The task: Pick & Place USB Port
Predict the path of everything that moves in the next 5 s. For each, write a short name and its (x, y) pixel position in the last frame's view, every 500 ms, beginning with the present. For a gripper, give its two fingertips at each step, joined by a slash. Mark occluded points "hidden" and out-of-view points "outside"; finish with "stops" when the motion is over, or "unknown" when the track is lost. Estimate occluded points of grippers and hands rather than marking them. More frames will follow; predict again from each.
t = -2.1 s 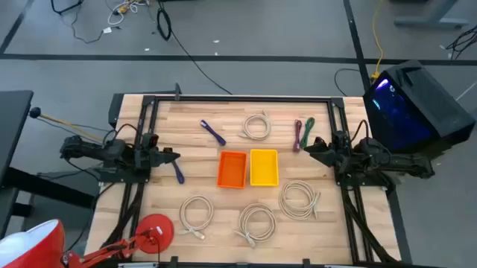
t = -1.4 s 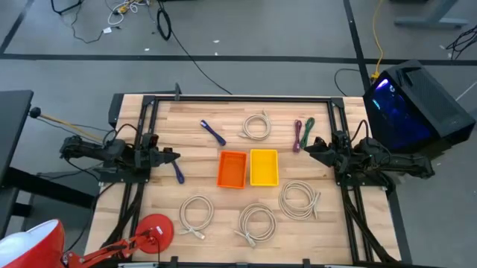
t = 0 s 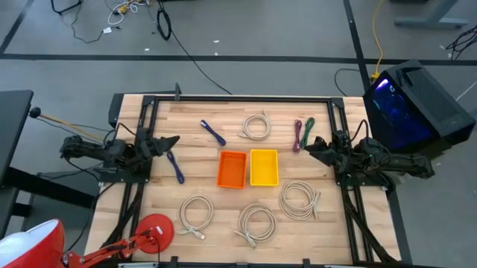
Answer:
maroon bundled cable: (297, 136) (297, 136) (297, 136) (297, 136) (297, 136) (297, 136) (297, 136) (297, 136) (294, 135) (279, 128) (262, 121)
robot's left gripper: (181, 137)/(178, 137) (178, 131)/(177, 133) (178, 131)/(177, 132) (176, 126)/(175, 127) (176, 125)/(175, 126) (176, 126)/(176, 127) (176, 126)/(176, 127) (176, 126)/(176, 127) (177, 126)/(176, 127) (179, 129)/(178, 130) (171, 117)/(169, 121)
robot's right gripper: (309, 151)/(304, 146) (311, 129)/(311, 125) (317, 119)/(317, 117) (334, 107)/(335, 98) (307, 102)/(306, 94) (292, 132)/(296, 129) (289, 138)/(295, 133) (297, 135)/(304, 131) (292, 141)/(299, 136) (286, 139)/(286, 139) (261, 120)/(261, 120)

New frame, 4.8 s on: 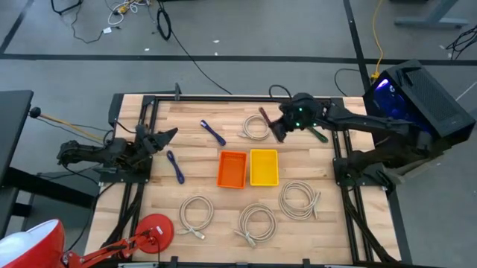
maroon bundled cable: (270, 124) (254, 125) (249, 131) (248, 133) (249, 133) (248, 132) (248, 132) (248, 131) (246, 135) (238, 152) (231, 163)
robot's left gripper: (178, 129)/(176, 130) (201, 122)/(203, 129) (232, 122)/(233, 129) (240, 122)/(240, 128) (246, 123)/(245, 129) (250, 131)/(249, 134) (249, 128)/(248, 130) (247, 126)/(247, 126) (248, 132)/(248, 132) (240, 154)/(240, 155) (233, 159)/(233, 159)
robot's right gripper: (268, 124)/(268, 124) (253, 124)/(253, 124) (246, 133)/(246, 133) (246, 134)/(246, 133) (246, 134)/(246, 133) (246, 133)/(246, 132) (247, 137)/(247, 137) (251, 149)/(251, 144) (258, 147)/(261, 139) (269, 126)/(273, 120) (266, 123)/(270, 116)

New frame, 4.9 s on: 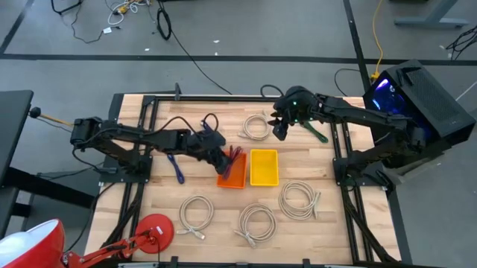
robot's left gripper: (233, 159)/(233, 159) (234, 165)/(234, 165) (233, 164)/(236, 167) (240, 146)/(244, 149) stops
robot's right gripper: (268, 123)/(271, 116) (266, 123)/(269, 116) (266, 123)/(270, 116) (282, 127)/(286, 121) (301, 129)/(306, 125) (308, 134)/(313, 130) (310, 132)/(315, 128) (308, 133)/(313, 129) (309, 132)/(314, 128) (315, 134)/(318, 132) (313, 136)/(313, 136)

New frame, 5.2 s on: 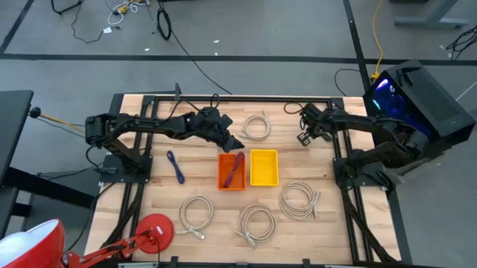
green bundled cable: (317, 130) (318, 130) (318, 130) (318, 130) (316, 131) (306, 134) (303, 136) (303, 137) (302, 130) (287, 121) (263, 121)
robot's left gripper: (241, 144)/(244, 147) (241, 145)/(244, 149) (241, 146)/(244, 149) (241, 146)/(244, 150) (241, 147)/(244, 151) (241, 146)/(244, 150) (241, 147)/(244, 150) (241, 146)/(244, 150) (241, 146)/(244, 149) (243, 136)/(245, 139) (249, 120)/(249, 123)
robot's right gripper: (310, 132)/(310, 132) (313, 132)/(320, 128) (314, 133)/(322, 129) (313, 136)/(320, 131) (310, 140)/(317, 136) (306, 140)/(307, 139) (302, 142)/(305, 140) (308, 142)/(308, 141) (309, 136)/(309, 136) (285, 123)/(285, 123) (268, 125)/(268, 125)

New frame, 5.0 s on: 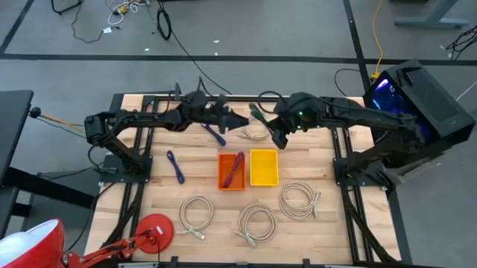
green bundled cable: (263, 121) (257, 121) (251, 124) (248, 125) (247, 130) (240, 154) (233, 166) (232, 167) (234, 169) (236, 170) (238, 171)
robot's left gripper: (249, 120)/(249, 123) (253, 128)/(250, 132) (252, 117)/(249, 122) (250, 118)/(249, 119) (252, 121)/(252, 122) (248, 149)/(248, 149) (239, 161)/(239, 162) (236, 162)/(237, 163) (237, 161)/(240, 165) (234, 146)/(239, 150) (209, 138)/(215, 139)
robot's right gripper: (268, 125)/(268, 125) (258, 124)/(258, 124) (255, 128)/(255, 128) (251, 130)/(251, 130) (256, 124)/(257, 121) (278, 109)/(282, 103) stops

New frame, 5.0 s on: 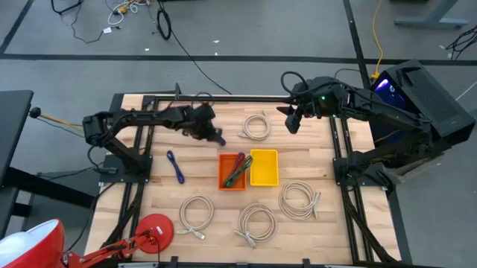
blue bundled cable: (213, 132) (213, 132) (213, 132) (217, 131) (219, 130) (219, 130) (219, 130) (219, 130) (221, 128) stops
robot's left gripper: (209, 138)/(215, 139) (205, 130)/(211, 129) (209, 139)/(215, 137) (217, 132)/(223, 129) (217, 132)/(221, 129) (228, 138)/(232, 138) (216, 126)/(215, 130) (214, 127)/(213, 131) (220, 126)/(219, 133) (224, 124)/(222, 131) (222, 129)/(221, 133)

